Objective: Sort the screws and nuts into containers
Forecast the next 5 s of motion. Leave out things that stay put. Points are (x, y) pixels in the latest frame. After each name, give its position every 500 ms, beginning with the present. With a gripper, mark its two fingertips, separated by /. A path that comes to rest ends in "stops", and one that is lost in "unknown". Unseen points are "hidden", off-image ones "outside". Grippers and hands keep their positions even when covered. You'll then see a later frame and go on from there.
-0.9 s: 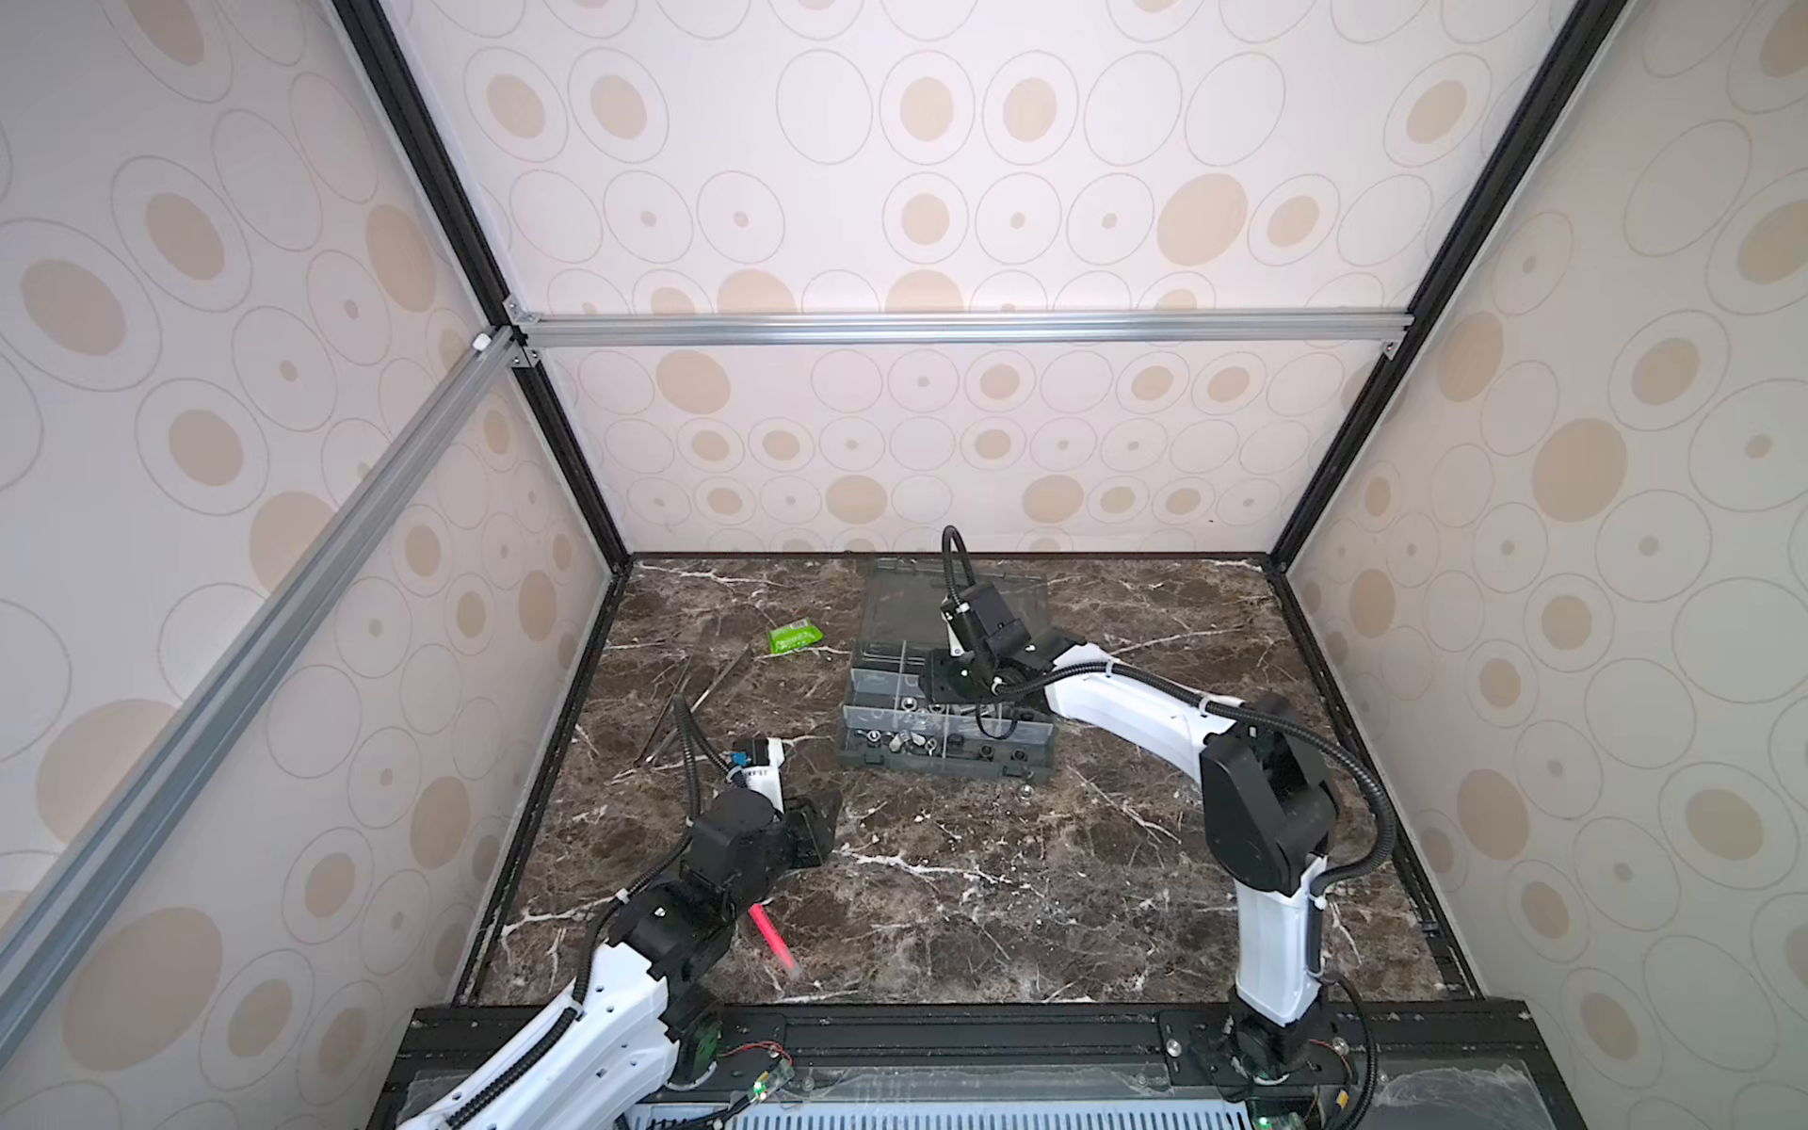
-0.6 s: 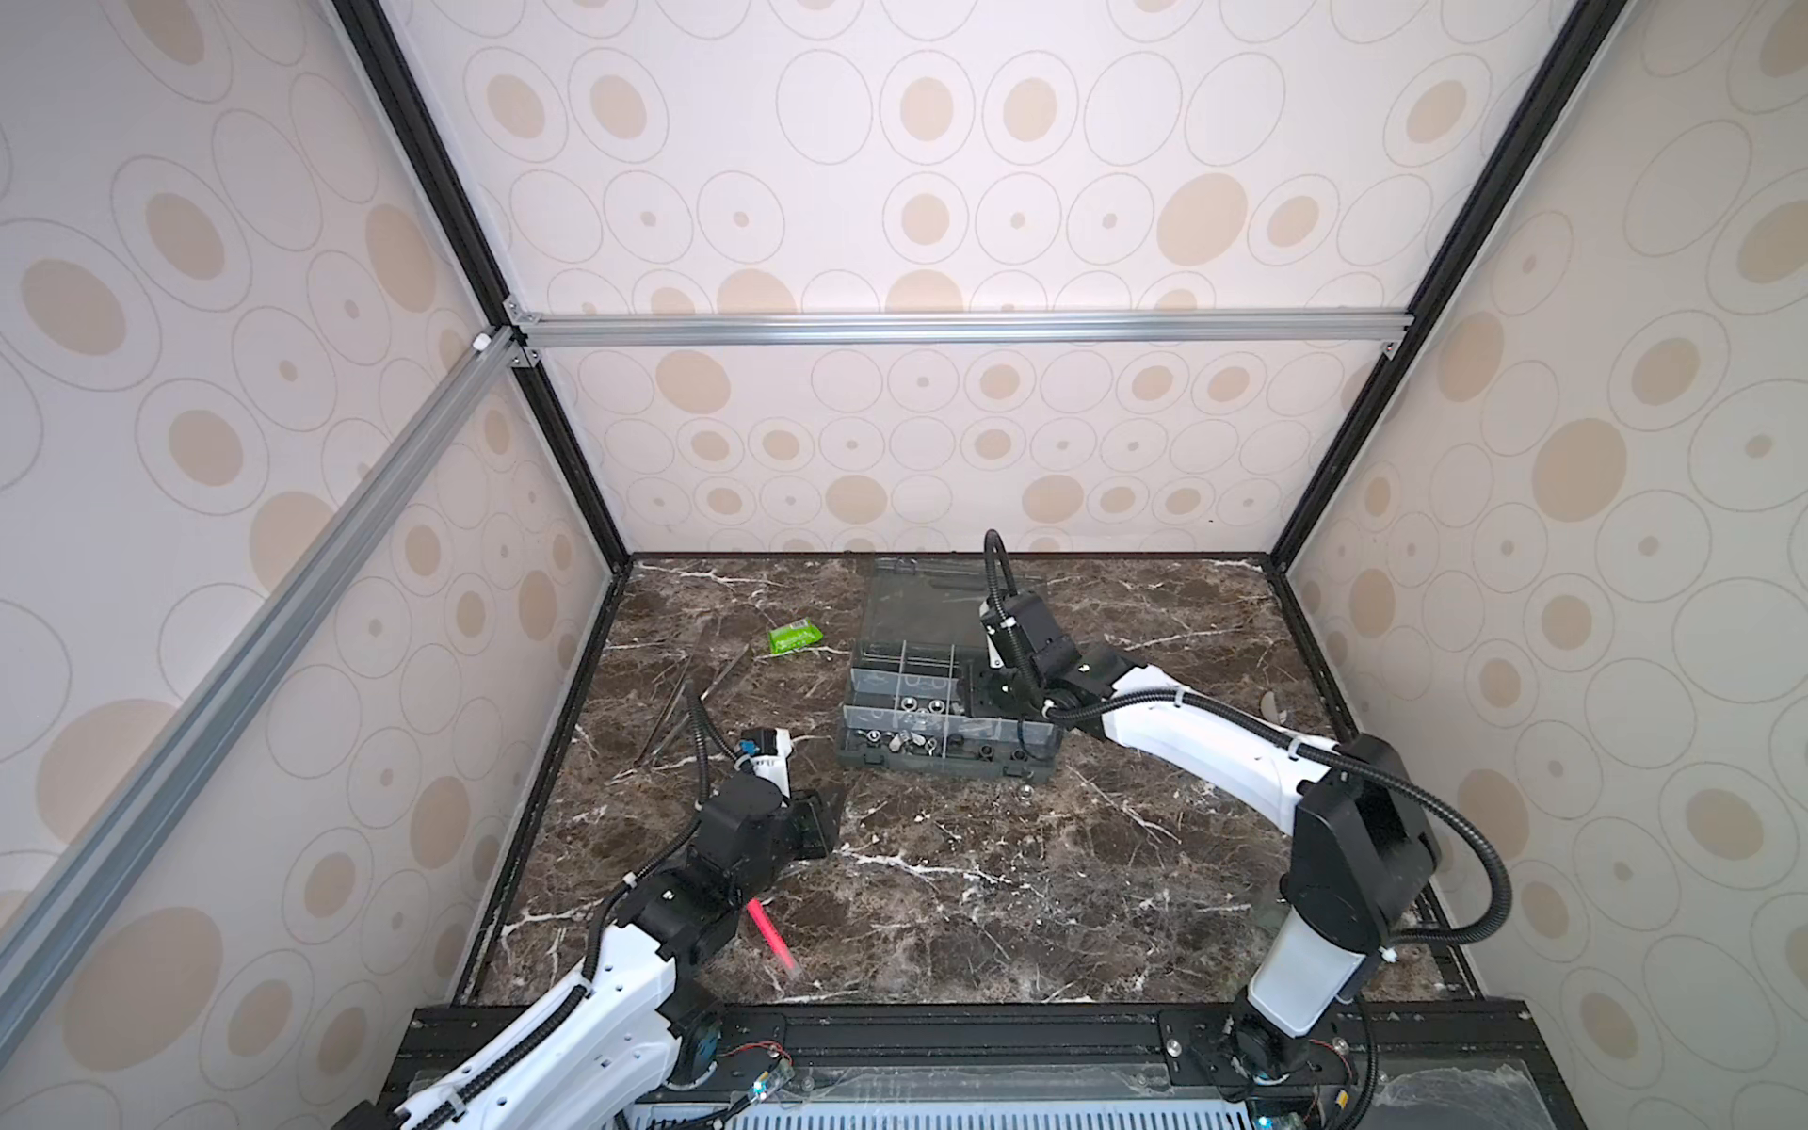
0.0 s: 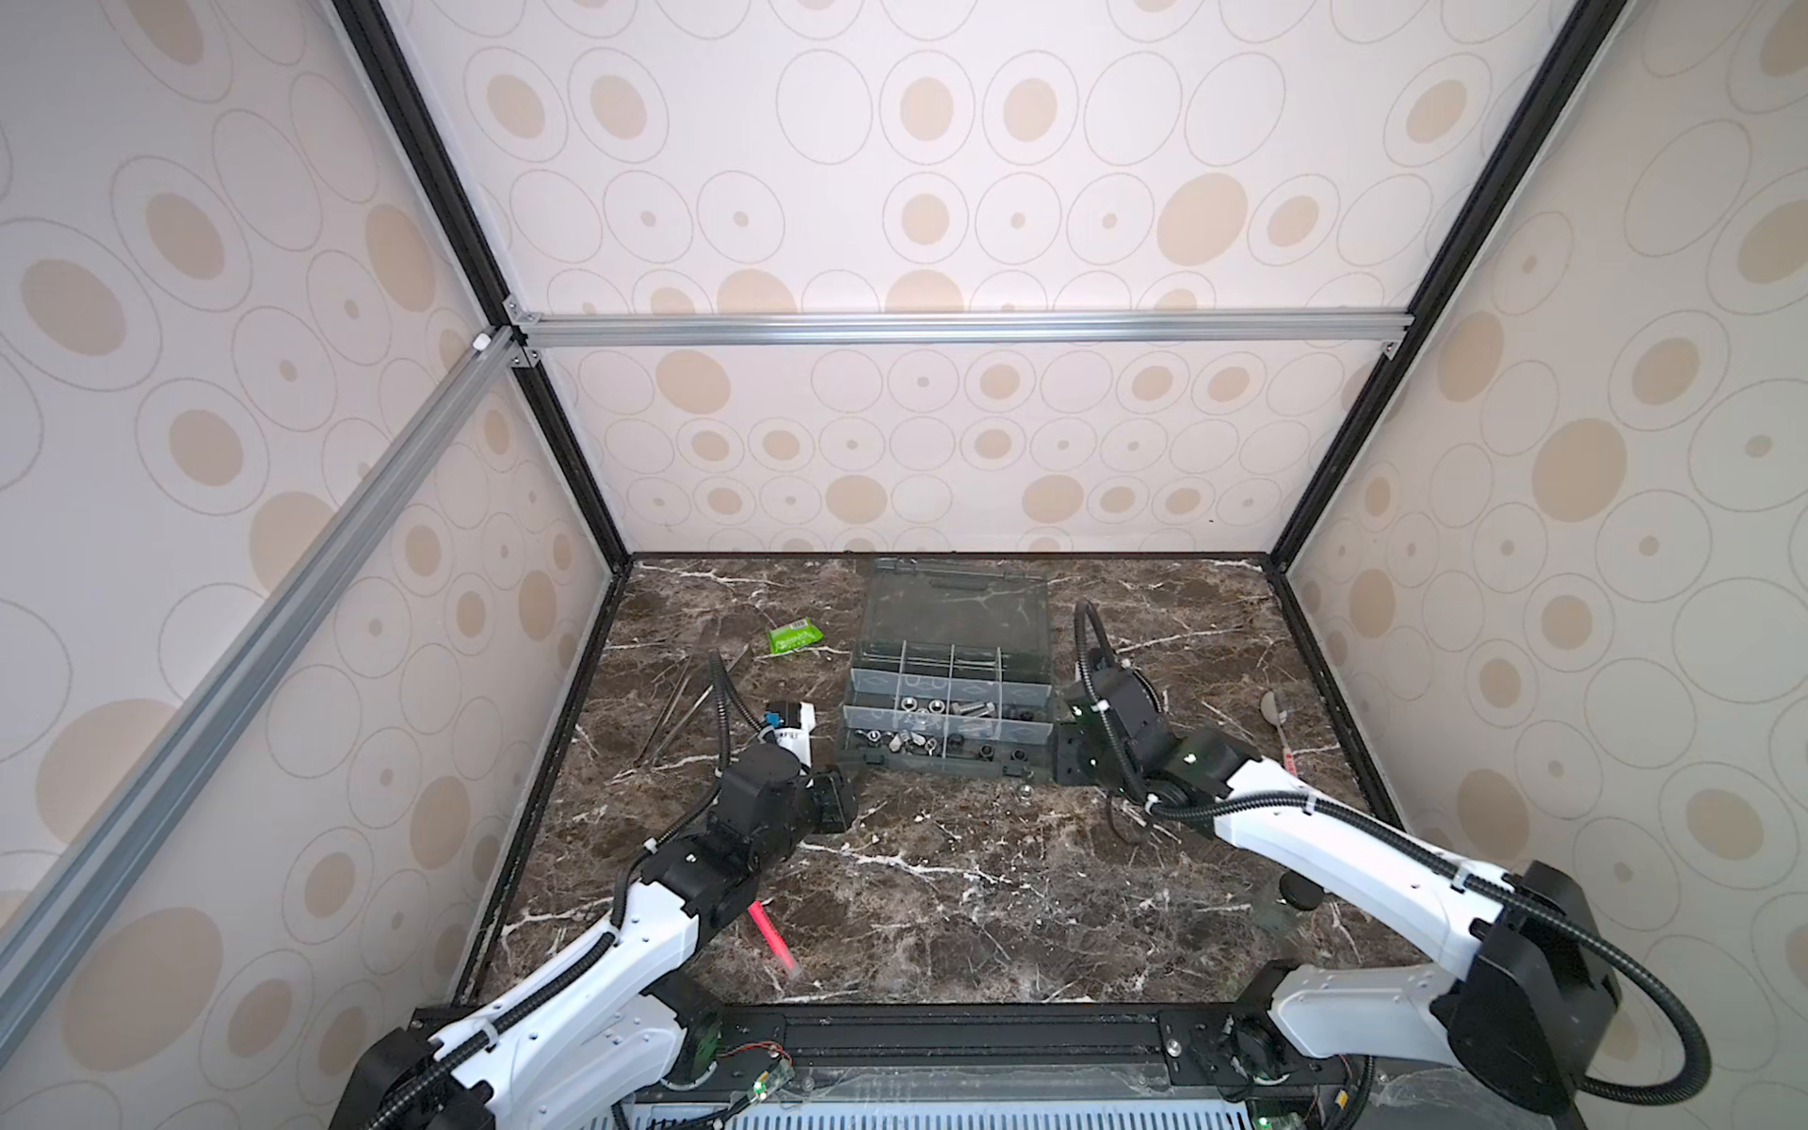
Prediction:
robot's left gripper: (839, 772)/(863, 769) (901, 779)/(927, 780) (988, 786)/(1015, 794) (1009, 792)/(1036, 804) (1012, 793)/(1036, 805) (1023, 792)/(1042, 801) (1025, 790)/(1036, 796) (1011, 802)/(1022, 808) (1004, 771)/(1016, 776) (946, 686)/(958, 688) (924, 675)/(935, 676)
robot's right gripper: (1049, 739)/(1081, 738) (1106, 787)/(1140, 793) (1120, 790)/(1154, 798) (1120, 794)/(1155, 802) (1120, 795)/(1154, 804) (1120, 796)/(1154, 805) (1123, 798)/(1158, 808) (1132, 799)/(1167, 810) stops

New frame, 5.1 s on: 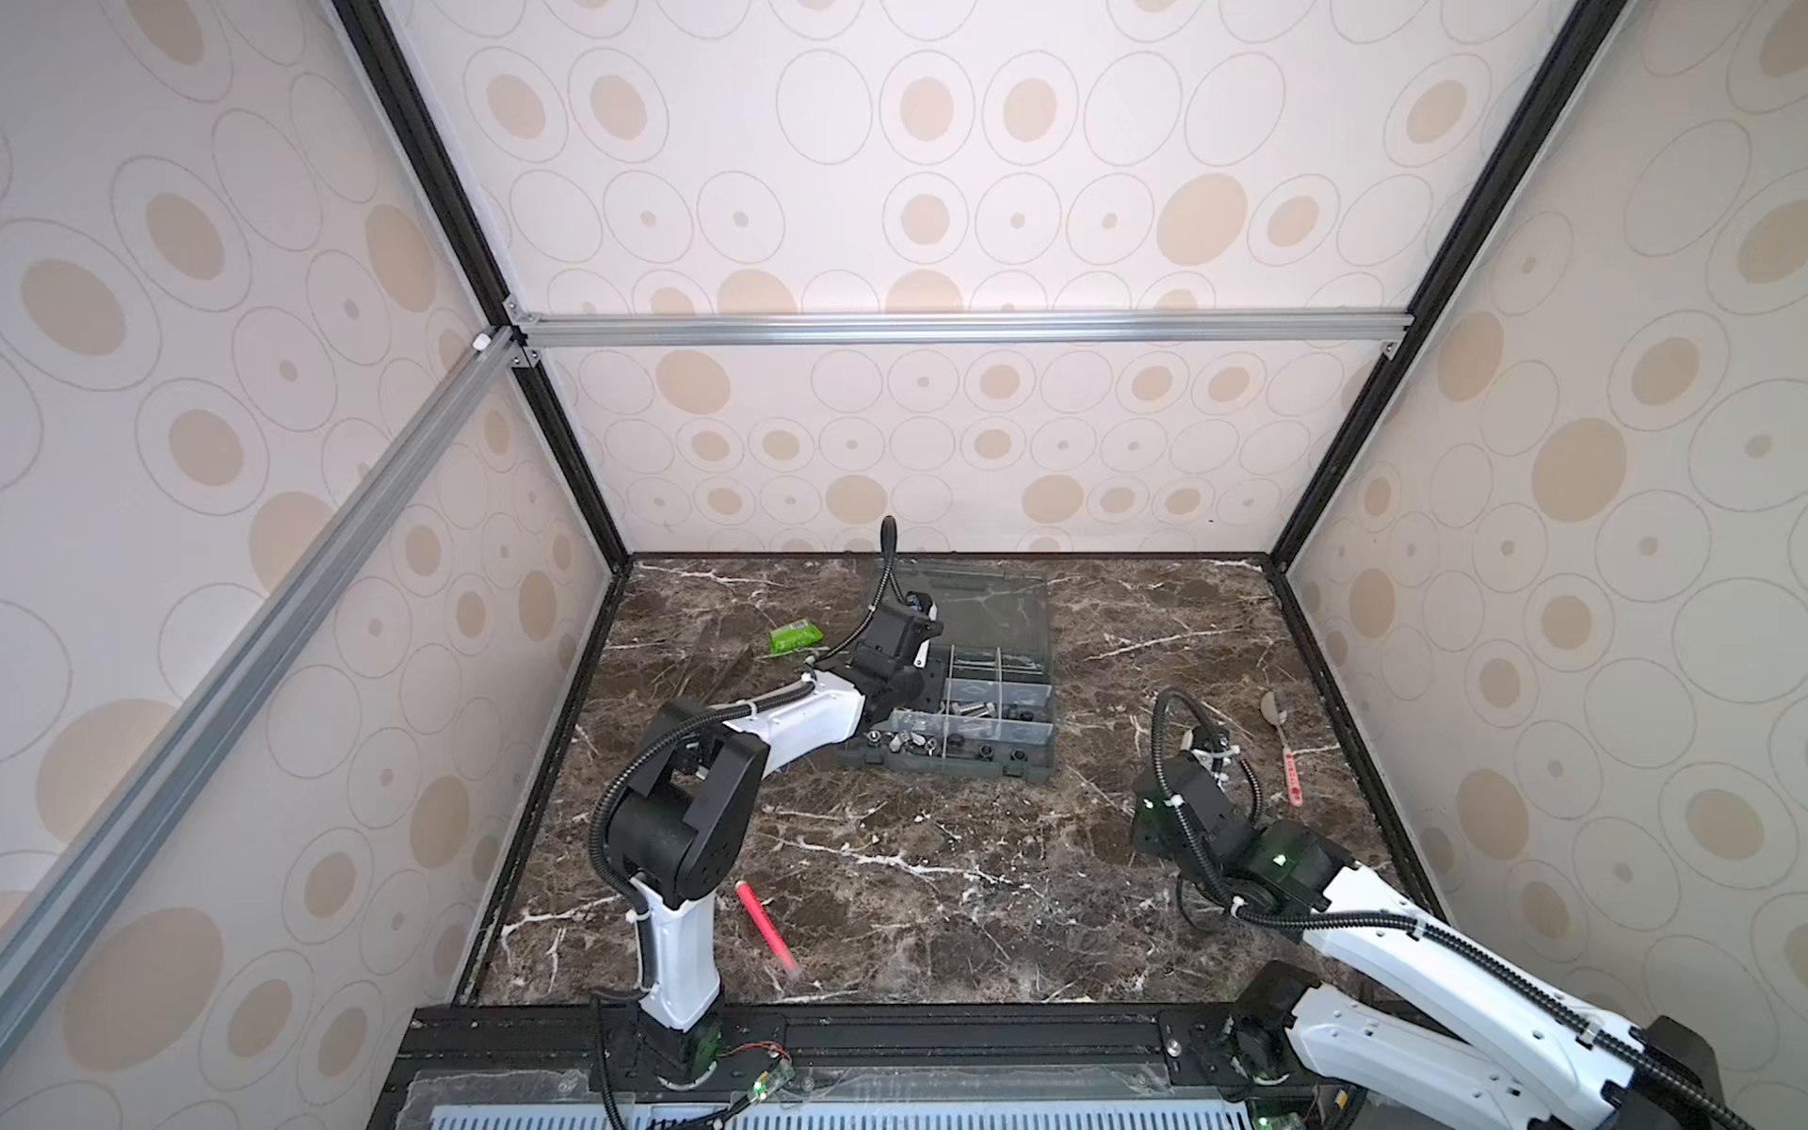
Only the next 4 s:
robot's left gripper: (921, 674)/(939, 676) (904, 668)/(930, 671) (794, 636)/(836, 633) (591, 754)/(665, 702) (625, 779)/(696, 744) (623, 757)/(694, 724) (667, 710)/(738, 697) stops
robot's right gripper: (1140, 799)/(1175, 809) (1145, 797)/(1180, 808) (1163, 777)/(1206, 784) (1167, 732)/(1248, 736) (1176, 746)/(1251, 750) (1174, 706)/(1245, 716) (1163, 714)/(1231, 721) stops

